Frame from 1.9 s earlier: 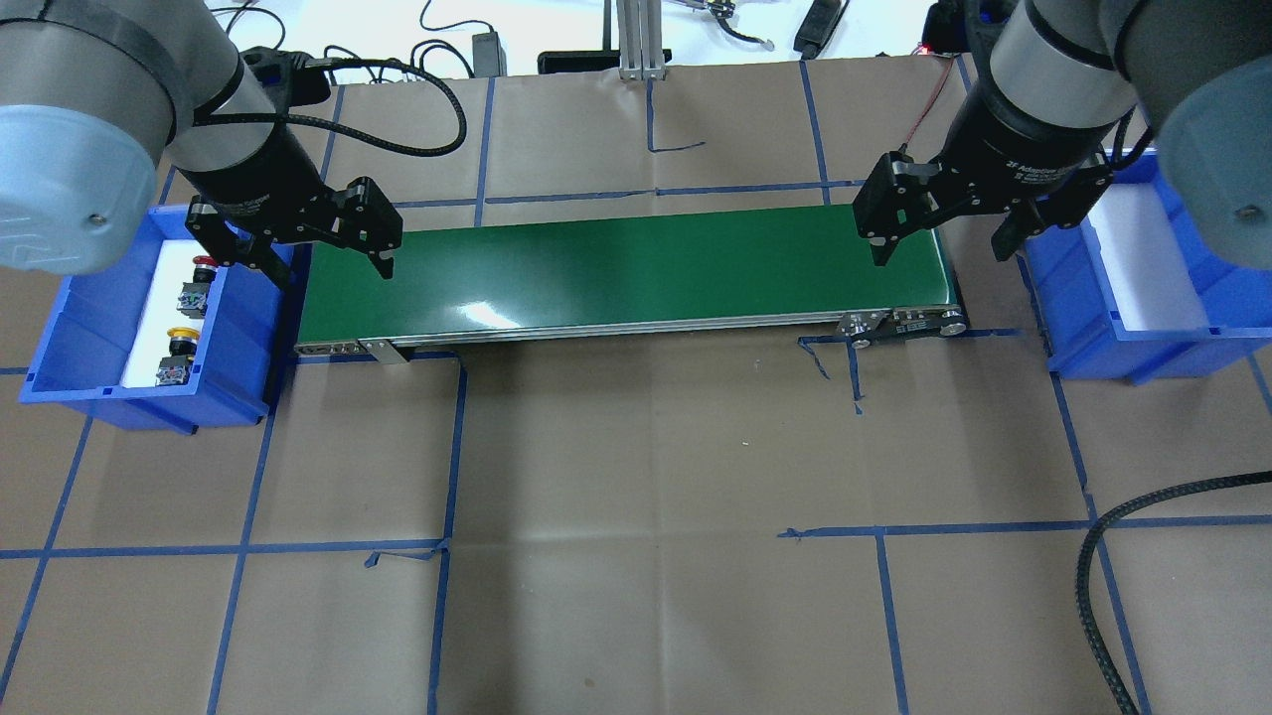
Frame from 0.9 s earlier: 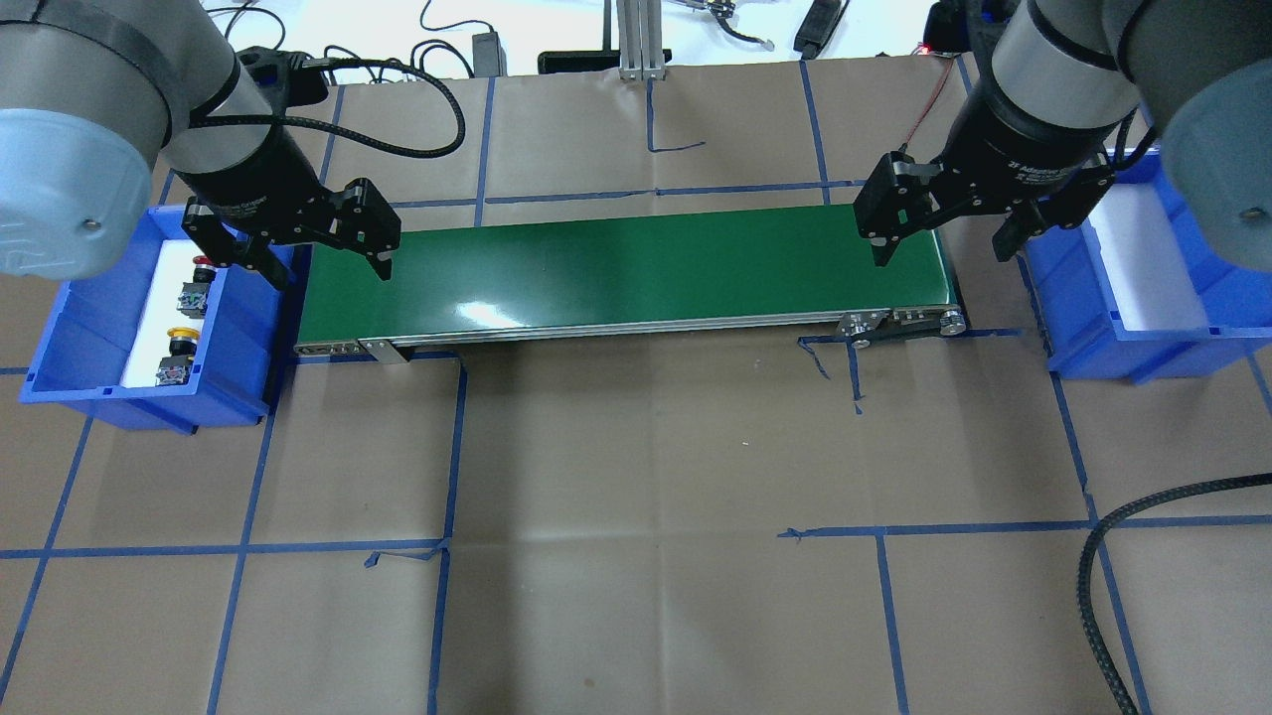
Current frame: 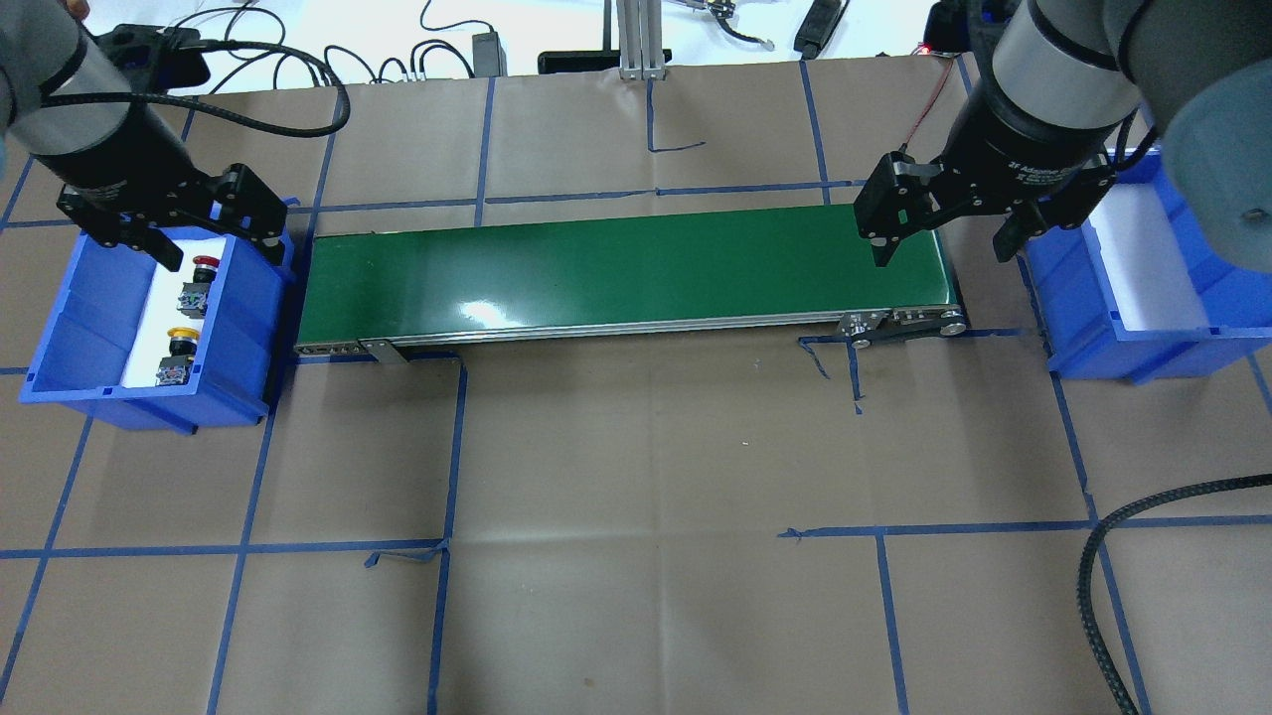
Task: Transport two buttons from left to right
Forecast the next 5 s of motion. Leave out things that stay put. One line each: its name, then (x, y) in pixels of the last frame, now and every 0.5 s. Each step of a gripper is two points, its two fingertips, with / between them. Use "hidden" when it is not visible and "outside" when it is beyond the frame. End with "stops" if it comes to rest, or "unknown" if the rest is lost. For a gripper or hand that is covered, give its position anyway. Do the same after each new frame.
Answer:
yellow-capped push button: (177, 357) (177, 357) (177, 357) (177, 357) (177, 357) (177, 357) (177, 357) (171, 355) (140, 330) (108, 298) (213, 264)
robot's left gripper: (182, 263)/(276, 257) (56, 293)/(144, 285) (23, 318)/(102, 310) (62, 322)/(136, 315) (114, 338)/(183, 335) (142, 359)/(208, 356) (154, 379)/(216, 375) (170, 378)/(200, 376) (148, 357)/(178, 355) (99, 320)/(132, 317) (171, 273)/(204, 272)

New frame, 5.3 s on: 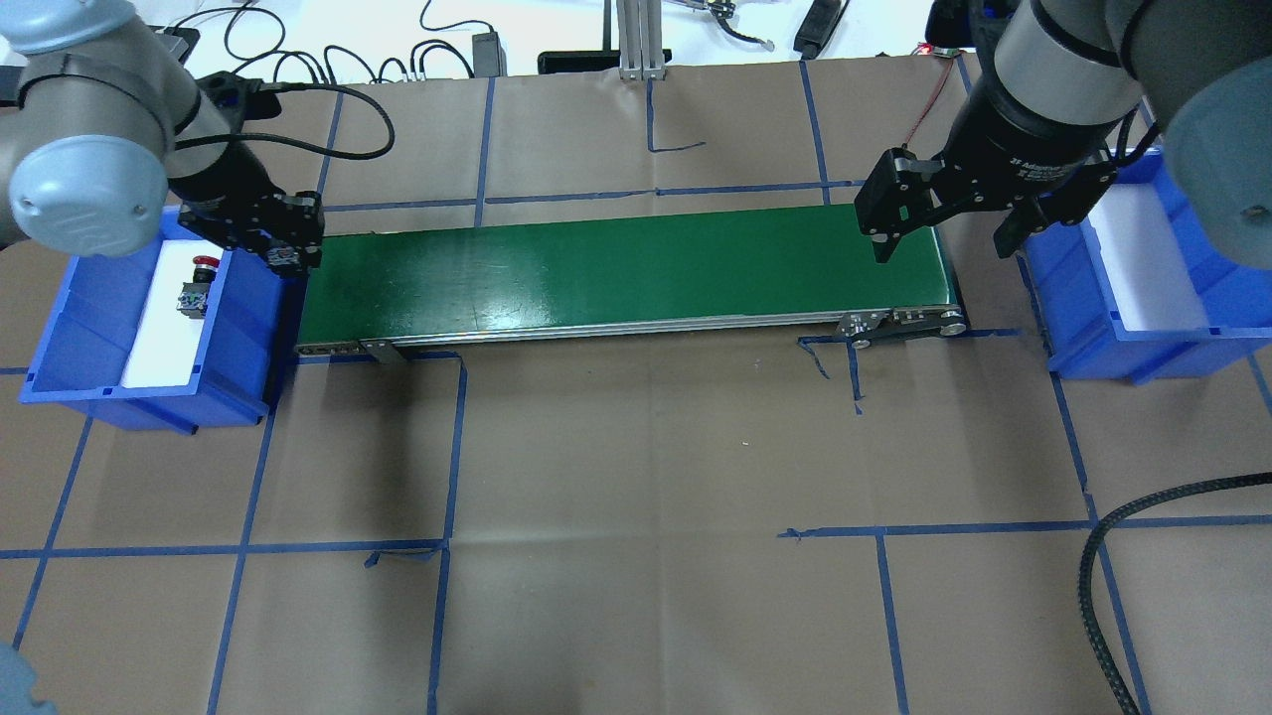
yellow-capped push button: (286, 240) (330, 251) (374, 261) (415, 270) (432, 269) (449, 268) (464, 267) (480, 267) (496, 266) (513, 265) (530, 264)
robot's left gripper: (277, 261)/(311, 259) (370, 274)/(402, 273) (389, 289)/(419, 289) (357, 263)/(425, 261) (303, 224)/(382, 221) (202, 211)/(283, 206) (96, 244)/(174, 241) (89, 259)/(163, 255) (127, 268)/(195, 264) (155, 283)/(219, 280) (169, 291)/(231, 287)

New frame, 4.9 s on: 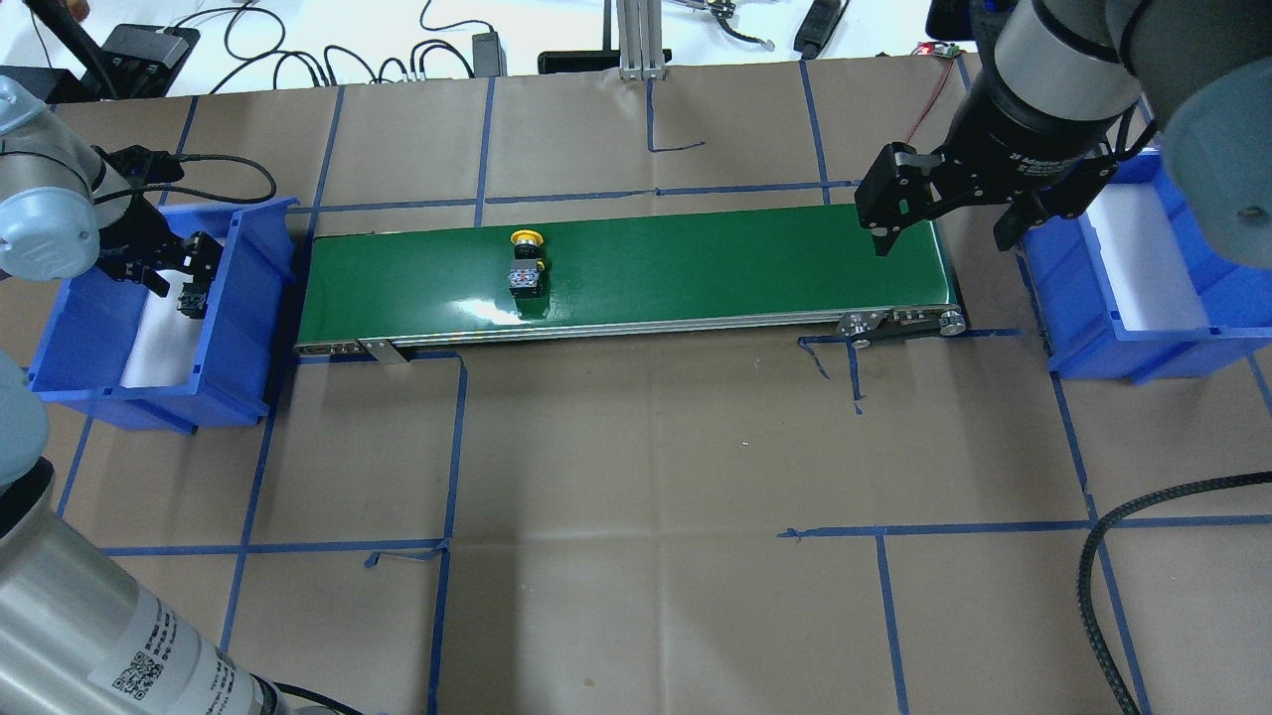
yellow-capped push button: (527, 264) (543, 262) (559, 260) (575, 258) (592, 258) (608, 257) (624, 256) (642, 254) (659, 254) (675, 252) (692, 250)
red-capped push button: (197, 286) (195, 283) (183, 273) (147, 247) (107, 231) (164, 225) (231, 224) (298, 243) (334, 267) (351, 276) (359, 276)
robot's left gripper: (169, 291)/(231, 287) (178, 289)/(226, 287) (182, 279)/(210, 278) (144, 250)/(174, 249) (96, 231)/(129, 229) (128, 222)/(163, 220) (224, 222)/(259, 220) (293, 247)/(327, 243) (324, 271)/(356, 268) (339, 281)/(370, 278) (341, 279)/(373, 275)

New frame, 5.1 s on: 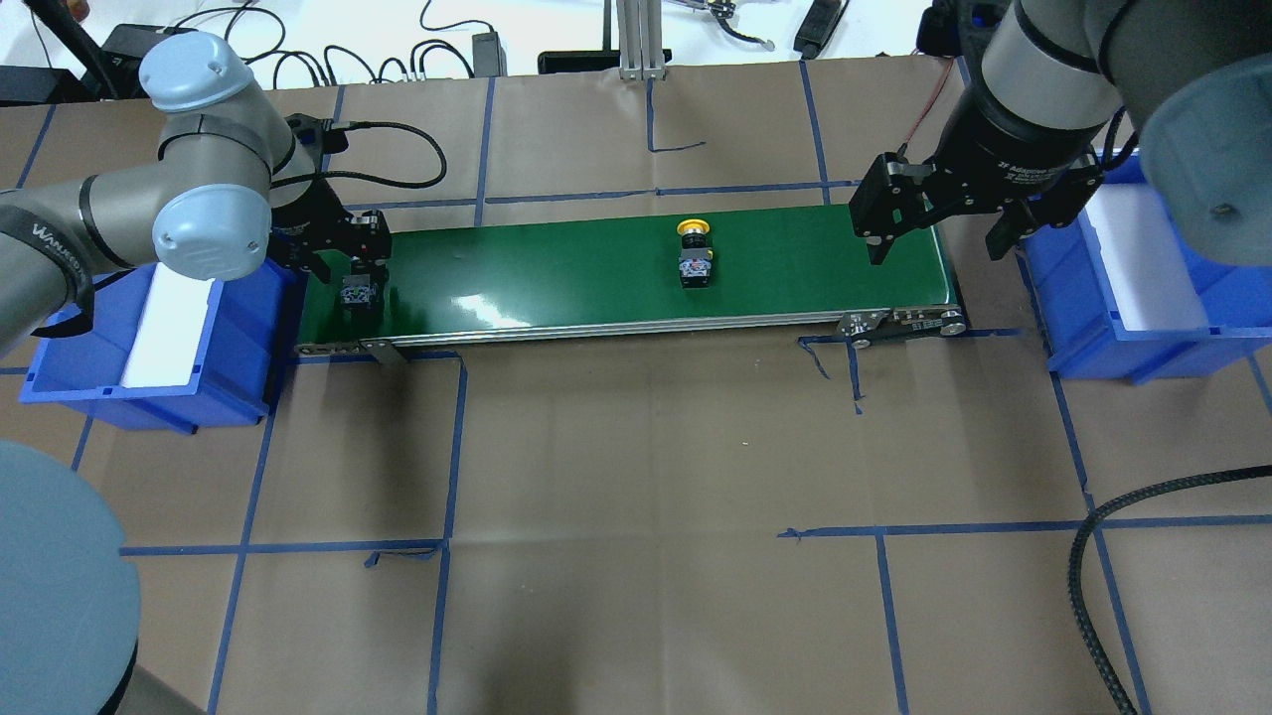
yellow-capped push button: (694, 250) (712, 250) (728, 249) (745, 248) (763, 247) (781, 246) (799, 246) (816, 245) (839, 233) (872, 207) (1009, 159)
red-capped push button: (360, 276) (379, 279) (396, 279) (412, 277) (429, 276) (447, 276) (464, 275) (481, 275) (498, 273) (516, 272) (534, 270)
robot's left gripper: (336, 276)/(375, 272) (293, 250)/(367, 242) (254, 239)/(339, 231) (278, 257)/(372, 252) (286, 279)/(381, 275) stops
robot's right gripper: (877, 254)/(985, 251) (868, 252)/(972, 249) (843, 217)/(936, 215) (808, 199)/(892, 197) (797, 213)/(876, 215) (789, 208)/(865, 210) (783, 228)/(855, 230) (781, 240)/(851, 243) (793, 247)/(844, 247) (852, 206)/(885, 204) (991, 147)/(1028, 145)

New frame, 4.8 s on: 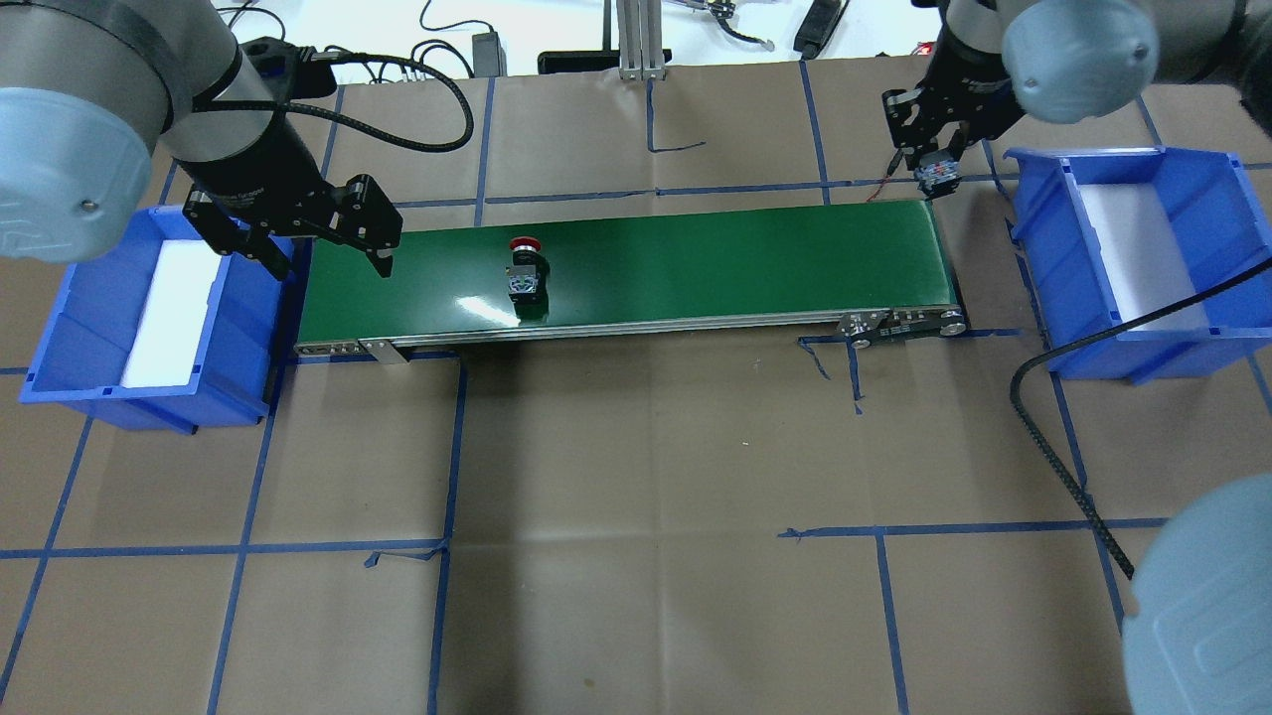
yellow-capped push button: (934, 167) (1068, 173) (1178, 198) (1157, 257) (1149, 289) (1147, 300) stops
red-capped push button: (525, 270) (542, 269) (558, 268) (575, 268) (592, 266) (610, 264) (628, 263) (646, 262) (662, 261) (678, 260) (693, 260)
robot's right gripper: (912, 164)/(947, 162) (1094, 147)/(1131, 145) (1163, 199)/(1197, 196) (1136, 257)/(1168, 254) (1127, 288)/(1158, 286) (1126, 303)/(1159, 301) (1132, 280)/(1210, 273) (1160, 213)/(1248, 209) (1081, 156)/(1175, 155) (908, 156)/(1001, 160) (821, 174)/(912, 177)

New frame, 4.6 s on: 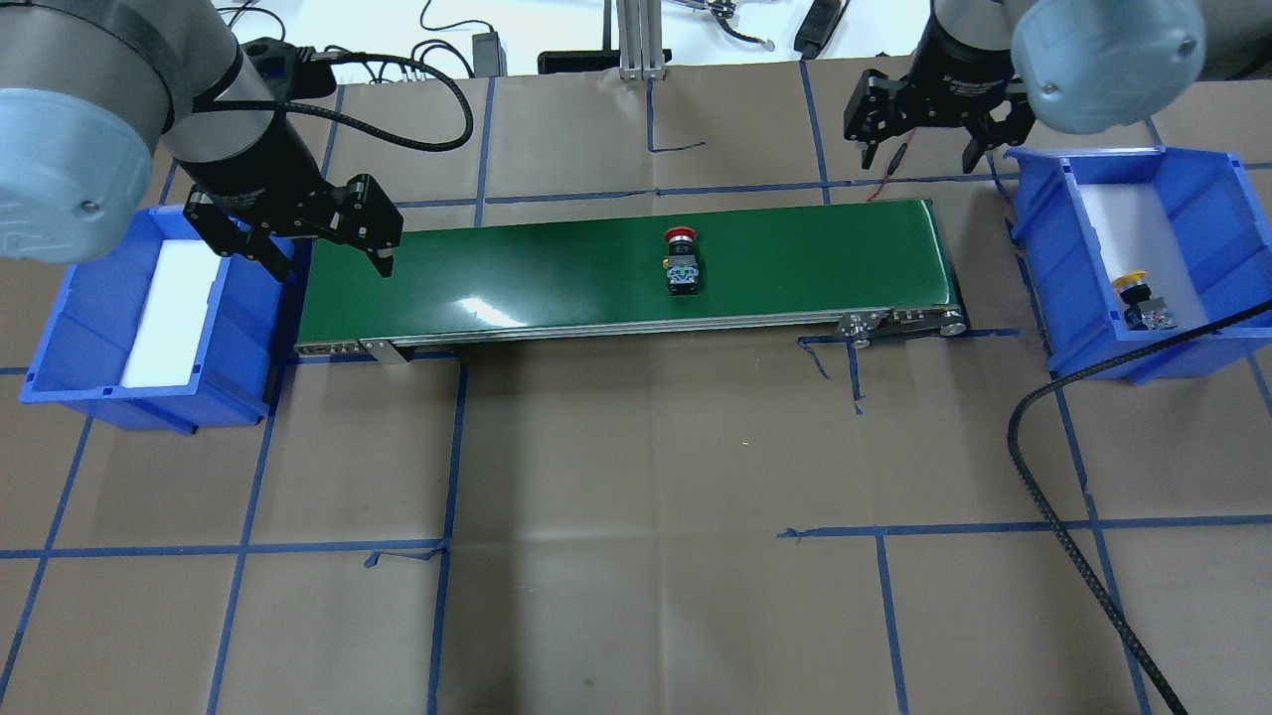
red-capped push button: (682, 260) (697, 259) (713, 258) (728, 257) (744, 256) (759, 256) (774, 255) (790, 254) (802, 252) (854, 207) (997, 141)
robot's right gripper: (872, 161)/(964, 166) (817, 178)/(907, 181) (803, 189)/(886, 192) (792, 201)/(872, 204) (787, 206)/(866, 209) (775, 215)/(852, 220) (762, 226)/(835, 232) (759, 240)/(830, 245) (775, 262)/(825, 265) (831, 221)/(865, 224) (977, 135)/(1015, 135)

